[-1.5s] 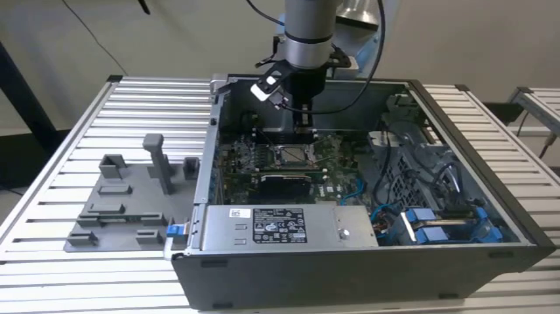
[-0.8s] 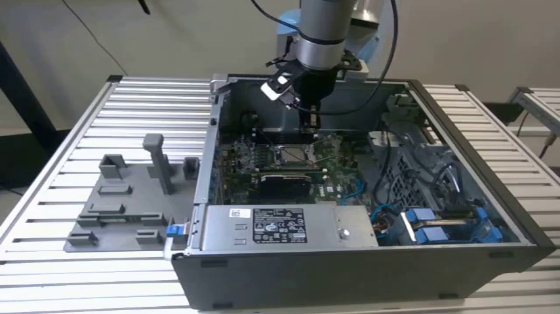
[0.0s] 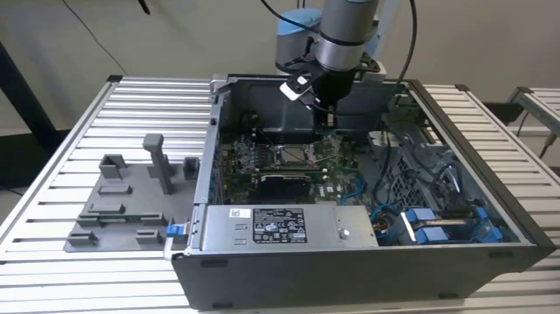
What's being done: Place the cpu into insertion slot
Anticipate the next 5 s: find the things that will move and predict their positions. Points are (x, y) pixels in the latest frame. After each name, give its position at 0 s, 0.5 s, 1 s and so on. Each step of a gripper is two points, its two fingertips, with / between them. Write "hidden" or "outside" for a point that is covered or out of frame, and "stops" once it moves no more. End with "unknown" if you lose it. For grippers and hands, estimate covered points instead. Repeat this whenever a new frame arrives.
gripper: (318, 140)/(318, 140) (328, 140)/(328, 140) (338, 140)/(338, 140) (348, 141)/(348, 140) (350, 140)/(350, 140) (348, 140)/(348, 140) (347, 143)/(347, 142) (346, 146)/(346, 145) stops

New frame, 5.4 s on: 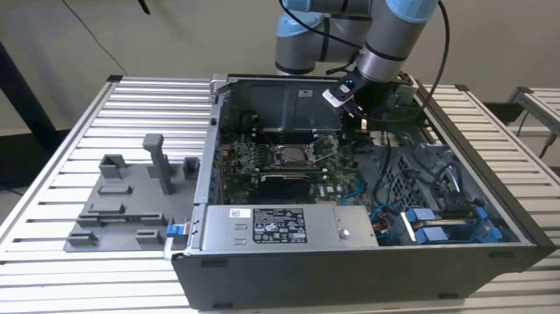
metal CPU socket retention frame: (325, 148) (323, 146) (322, 146) (319, 145) (315, 145) (308, 146) (298, 153) (295, 155) stops
gripper: (342, 144)/(342, 144) (341, 143)/(341, 143) (338, 142)/(338, 142) (333, 141)/(333, 141) (325, 141)/(325, 141) (317, 141)/(317, 141) (310, 141)/(310, 141) (306, 141)/(306, 141) (303, 138)/(303, 138) (299, 135)/(299, 135) (294, 134)/(294, 133)

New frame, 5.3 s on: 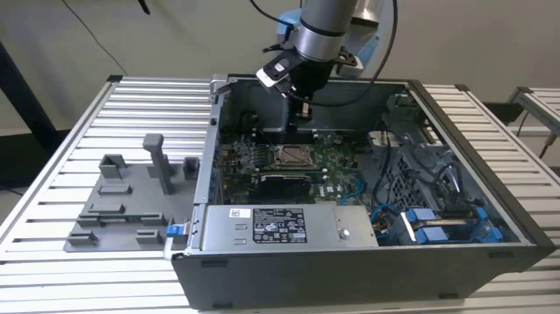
gripper: (291, 133)/(291, 132) (285, 132)/(285, 131) (279, 131)/(279, 131) (277, 131)/(277, 131) (270, 131)/(270, 131) (266, 131)/(266, 131) (266, 131)/(266, 131) (266, 130)/(266, 130) (265, 130)/(265, 130) stops

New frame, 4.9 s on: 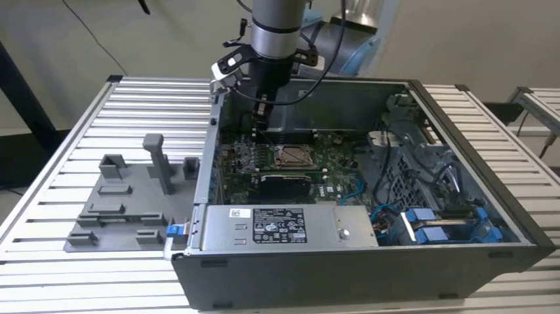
gripper: (262, 130)/(262, 130) (258, 130)/(259, 130) (256, 130)/(256, 130) (256, 128)/(256, 127) (254, 127)/(254, 127) (252, 125)/(252, 125) (248, 125)/(248, 125) stops

